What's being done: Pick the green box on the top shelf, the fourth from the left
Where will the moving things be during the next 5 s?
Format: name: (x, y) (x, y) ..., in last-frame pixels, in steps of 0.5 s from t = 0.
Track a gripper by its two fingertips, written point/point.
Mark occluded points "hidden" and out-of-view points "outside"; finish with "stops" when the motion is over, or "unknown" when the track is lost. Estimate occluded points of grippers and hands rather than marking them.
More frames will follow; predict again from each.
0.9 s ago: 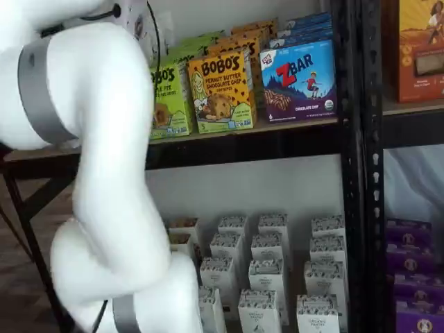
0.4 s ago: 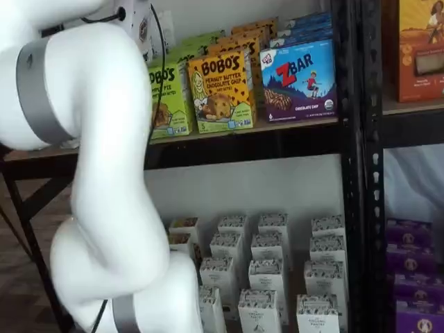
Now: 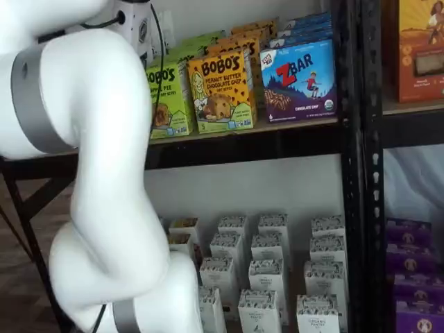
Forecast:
robot gripper: (132, 82)/(142, 75) (137, 79)/(148, 72) (137, 74)/(149, 67) (139, 69)/(150, 62) (142, 65)/(153, 59) (145, 64)/(156, 57) (147, 63)/(157, 56) (148, 62)/(158, 55) (149, 62)/(159, 56) (149, 68)/(159, 62) (149, 73)/(159, 66)

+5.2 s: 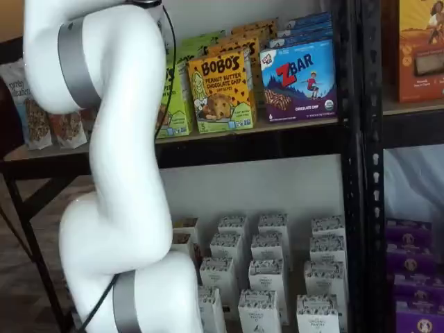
green Bobo's apple pie box: (164, 102) (164, 102) (164, 102) (163, 102) (163, 102) (163, 101) (163, 100) (161, 96) (160, 94) (159, 95) (159, 99)
robot gripper: (149, 74)/(159, 68) (149, 76)/(159, 69) (150, 76)/(158, 70) (150, 76)/(157, 71) (151, 76)/(156, 71) (151, 76)/(156, 71) (150, 74)/(156, 70) (148, 70)/(153, 66) (145, 67)/(151, 63) (143, 67)/(148, 63) (142, 70)/(147, 66)

